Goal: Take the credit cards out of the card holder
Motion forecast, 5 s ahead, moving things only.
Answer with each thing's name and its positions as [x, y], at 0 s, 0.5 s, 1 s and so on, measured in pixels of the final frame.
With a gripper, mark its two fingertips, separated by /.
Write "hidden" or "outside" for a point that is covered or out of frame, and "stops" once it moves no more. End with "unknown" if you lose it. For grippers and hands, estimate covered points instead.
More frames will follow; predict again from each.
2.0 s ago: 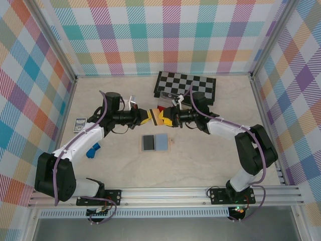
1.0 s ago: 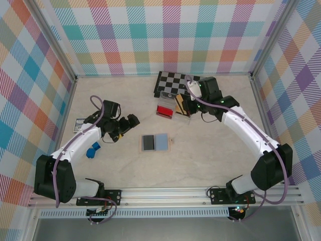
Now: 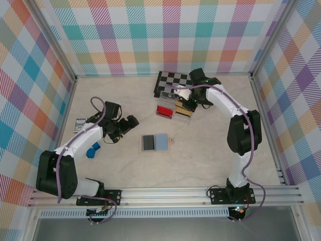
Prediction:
robot's left gripper: [122, 133]/[136, 125] [123, 135]/[137, 126] [124, 134]/[139, 126] [125, 135]/[139, 127] [133, 137]/[144, 132] [143, 141]/[149, 139] [143, 143]/[146, 142] stops
robot's right gripper: [186, 105]/[186, 105] [187, 107]/[187, 107] [186, 108]/[187, 105] [183, 104]/[186, 99] [169, 123]/[175, 122] [156, 137]/[160, 137] [154, 140]/[156, 140] [155, 142]/[157, 142] [154, 142]/[156, 142] [154, 142]/[155, 142] [157, 142]/[157, 142]

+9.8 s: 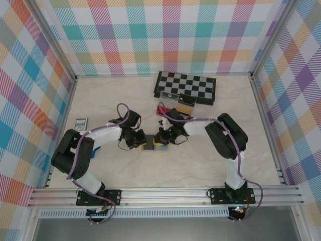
black credit card: [148, 142] [151, 143] [153, 144] [154, 144] [154, 144] [153, 144] [158, 138] [164, 132] [162, 124] [161, 119] [161, 118]
robot's left gripper: [145, 143]/[146, 142] [144, 141]/[147, 140] [148, 141]/[149, 141] [148, 143]/[148, 143] [148, 143]/[148, 143] [148, 143]/[148, 143] [148, 143]/[148, 143] [146, 140]/[150, 138] [149, 128]/[157, 123] [158, 120]/[160, 116] [160, 115]/[160, 115]
robot's right gripper: [155, 142]/[155, 142] [158, 142]/[158, 142] [160, 143]/[160, 143] [161, 143]/[161, 143] [160, 143]/[162, 143] [160, 143]/[160, 143] [167, 142]/[167, 142] [170, 132]/[170, 132] [170, 123]/[170, 123] [166, 118]/[166, 118] [164, 116]/[165, 117]

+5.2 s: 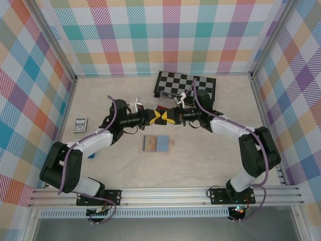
black credit card: [161, 117] [169, 106] [176, 102] [182, 100] [187, 99] [187, 100] [188, 100] [188, 100] stops
robot's left gripper: [160, 115]/[160, 115] [145, 125]/[151, 119] [124, 135]/[139, 129] [122, 137]/[137, 131] [124, 136]/[139, 130] [125, 138]/[140, 132] [126, 138]/[141, 132] [126, 139]/[141, 133] stops
robot's right gripper: [163, 116]/[163, 116] [169, 108]/[169, 108] [183, 90]/[183, 90] [189, 91]/[189, 91] [191, 97]/[191, 97] [191, 98]/[191, 98] [191, 97]/[191, 97] [194, 95]/[194, 95] [195, 97]/[195, 97] [195, 100]/[195, 100] [194, 102]/[195, 99]

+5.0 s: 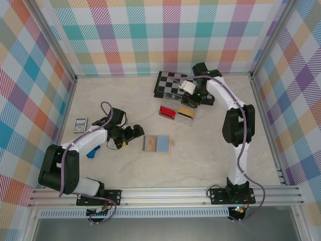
tan card holder with blue sleeves: [156, 144] [156, 144] [156, 144] [156, 144] [156, 144] [156, 144] [156, 144] [156, 143] [156, 142] [149, 141] [144, 141]
robot's left gripper: [128, 141]/[142, 134] [128, 140]/[143, 134] [130, 141]/[144, 135] [136, 142]/[148, 137] [141, 142]/[147, 139] [139, 142]/[142, 140] [142, 142]/[145, 140] [145, 145]/[148, 143] [148, 144]/[149, 143] [140, 139]/[140, 139] [147, 139]/[155, 137]
robot's right gripper: [194, 102]/[195, 99] [193, 97]/[195, 94] [191, 99]/[199, 96] [175, 123]/[184, 123] [155, 138]/[162, 137] [154, 139]/[161, 138] [157, 140]/[161, 139] [157, 140]/[161, 139] [158, 139]/[163, 138] [161, 124]/[172, 123] [167, 127]/[179, 127]

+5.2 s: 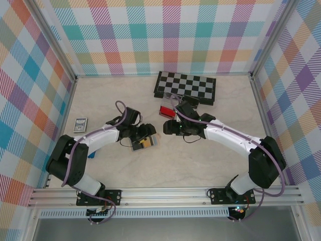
orange credit card: [148, 142] [148, 141] [148, 141] [148, 141] [148, 141] [147, 141] [147, 141] [145, 140] [137, 139] [137, 127] [146, 117]
robot's left gripper: [146, 137]/[155, 133] [138, 133]/[143, 129] [140, 136]/[143, 134] [140, 139]/[144, 137] [142, 139]/[145, 138] [142, 139]/[145, 138] [143, 139]/[143, 138] [141, 138]/[141, 138] [135, 136]/[135, 136] [135, 124]/[135, 124] [143, 116]/[143, 116]
robot's right gripper: [167, 128]/[178, 128] [153, 128]/[156, 128] [152, 130]/[153, 130] [152, 133]/[153, 132] [152, 133]/[153, 133] [151, 134]/[152, 134] [151, 134]/[152, 134] [151, 133]/[153, 133] [147, 131]/[151, 131] [146, 112]/[157, 113] [147, 113]/[155, 117]

